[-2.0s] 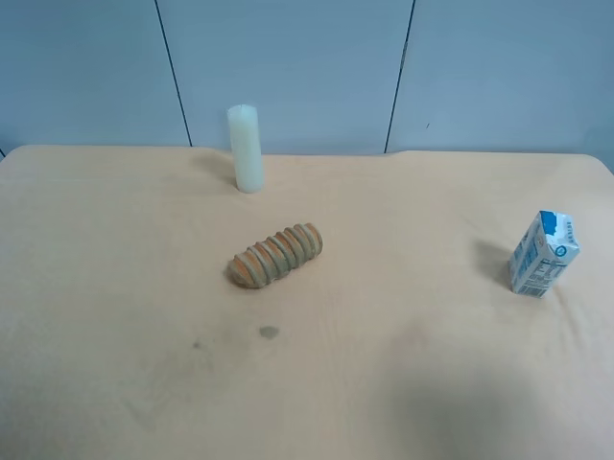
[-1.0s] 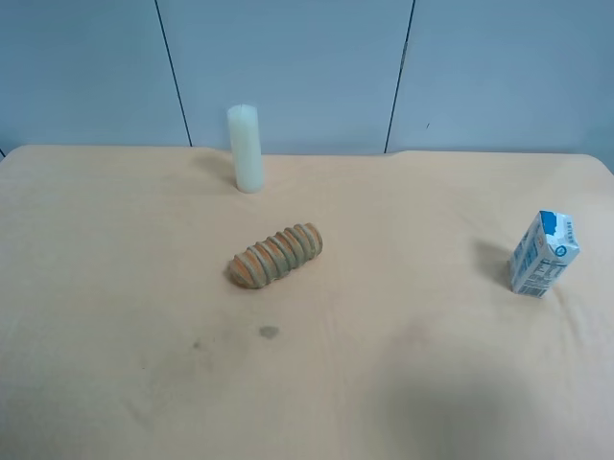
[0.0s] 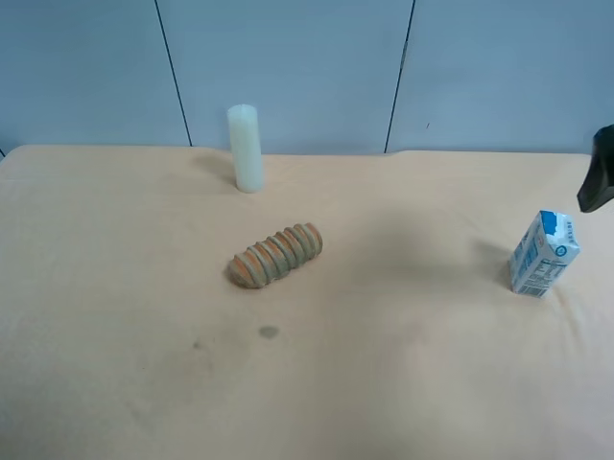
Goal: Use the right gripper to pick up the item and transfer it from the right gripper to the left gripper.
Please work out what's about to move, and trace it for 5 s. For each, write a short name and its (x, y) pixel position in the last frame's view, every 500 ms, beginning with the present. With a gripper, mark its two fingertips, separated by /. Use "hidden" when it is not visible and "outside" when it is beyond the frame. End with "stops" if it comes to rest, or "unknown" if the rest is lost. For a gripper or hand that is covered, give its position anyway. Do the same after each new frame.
right gripper: (582, 212)/(612, 240) (560, 226)/(612, 249) (555, 223)/(612, 246) (534, 227)/(608, 249) (517, 233)/(599, 255) (510, 238)/(590, 261) (511, 237)/(588, 260) (512, 236)/(586, 260) (513, 236)/(584, 260) (519, 238)/(579, 259) (523, 246)/(573, 264)

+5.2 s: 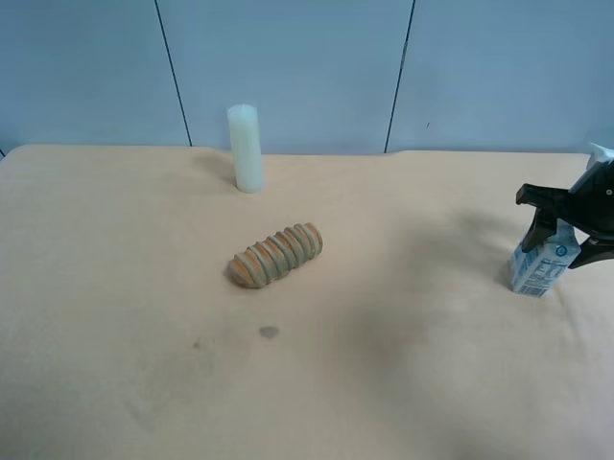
blue and white milk carton: (544, 254) (544, 254) (545, 254) (545, 254) (544, 251) (508, 234) (443, 218) (373, 206) (320, 192) (307, 186) (297, 203)
right gripper: (525, 252)/(570, 268) (528, 252)/(569, 265) (532, 252)/(569, 262) (532, 253)/(569, 262) (531, 248)/(567, 258) (499, 226)/(529, 240) (438, 208)/(465, 224) (370, 194)/(397, 212) (320, 180)/(347, 200) (308, 172)/(335, 195) (301, 191)/(327, 211)

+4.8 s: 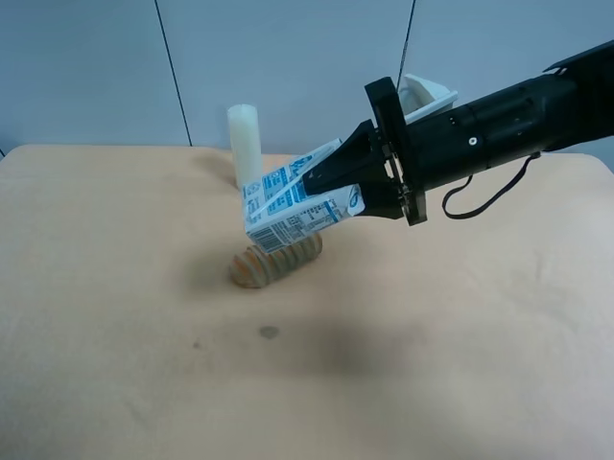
blue and white milk carton: (301, 196) (289, 216) (296, 197) (299, 201) (288, 203) (268, 206) (246, 207) (242, 199) (238, 191) stops
left gripper: outside outside (115, 243)/(64, 269) (171, 198)/(160, 242) (178, 178)/(172, 227) (190, 171)/(186, 221) (203, 171)/(198, 221) (207, 171)/(203, 222) (211, 170)/(207, 222) (220, 172)/(215, 224) (231, 174)/(226, 223)
right gripper: (304, 184)/(330, 205) (294, 204)/(320, 223) (301, 189)/(321, 208) (305, 194)/(325, 212) (293, 195)/(314, 213) (274, 196)/(297, 215) (253, 196)/(278, 215) (248, 189)/(273, 209) (244, 181)/(269, 202) stops

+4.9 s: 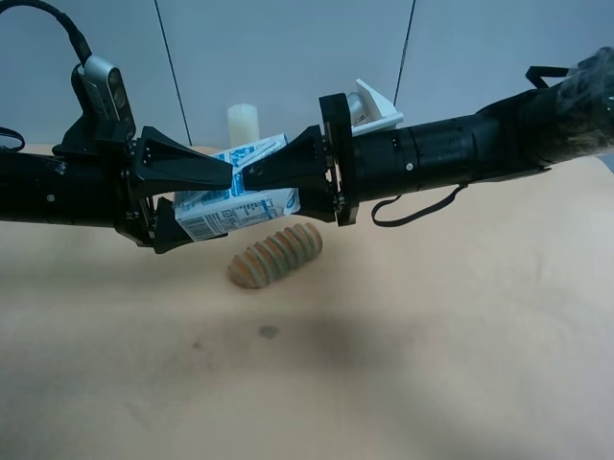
blue and white milk carton: (236, 188) (236, 188) (236, 185) (236, 182) (237, 181) (242, 185) (244, 189) (243, 192) (242, 185) (240, 174) (237, 167)
left gripper: (232, 175)/(227, 225) (224, 169)/(218, 214) (223, 167)/(216, 209) (222, 166)/(214, 203) (222, 165)/(213, 198) (222, 167)/(214, 196) (223, 170)/(214, 197) (223, 172)/(214, 199) (221, 165)/(212, 192) (217, 153)/(208, 181) (213, 146)/(204, 174)
right gripper: (243, 178)/(268, 199) (243, 178)/(268, 199) (243, 176)/(268, 198) (243, 175)/(268, 197) (242, 171)/(269, 198) (237, 162)/(269, 203) (234, 160)/(271, 210) (258, 206)/(300, 234) (306, 238)/(355, 240) (398, 215)/(445, 212) (483, 185)/(531, 187)

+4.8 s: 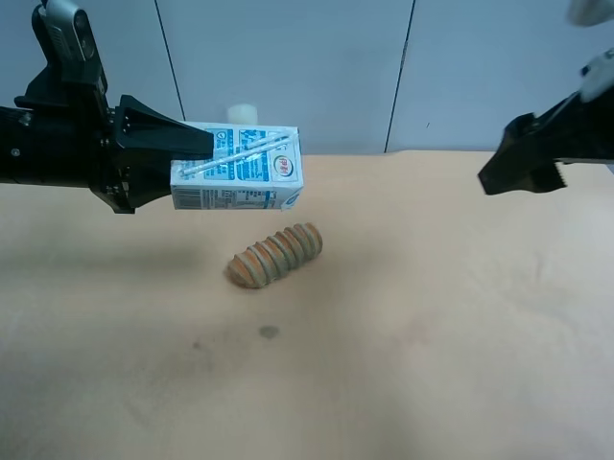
blue and white milk carton: (237, 167) (236, 167) (236, 167) (235, 167) (233, 164) (233, 164) (233, 165) (233, 165) (230, 181) (194, 198) (122, 216)
left gripper: (213, 146)/(204, 174) (212, 146)/(203, 174) (212, 147)/(202, 174) (211, 147)/(201, 173) (209, 144)/(200, 171) (209, 144)/(200, 171) (209, 144)/(200, 171) (209, 145)/(200, 171) (209, 162)/(197, 183) (184, 182)/(165, 193) (124, 204)/(94, 208)
right gripper: (483, 185)/(531, 187) outside outside outside (604, 349)/(612, 374) outside outside outside outside outside outside

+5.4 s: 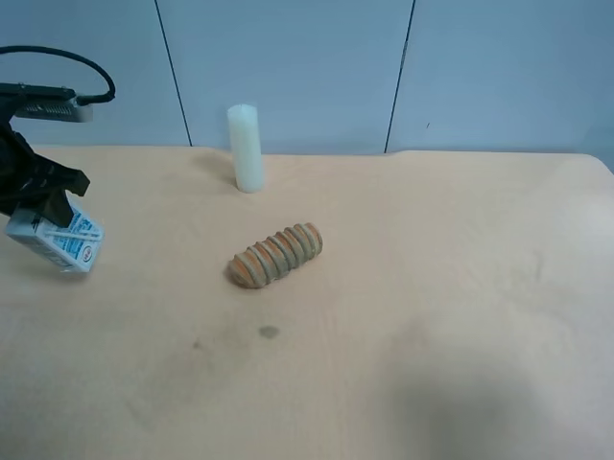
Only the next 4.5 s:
blue and white milk carton: (56, 234) (59, 241) (62, 248) (65, 256) stops
left gripper: (67, 225)/(29, 225) (76, 233)/(30, 232) (84, 242)/(31, 238) (93, 250)/(32, 245) (55, 225)/(13, 222) (29, 209)/(0, 207) outside outside outside outside

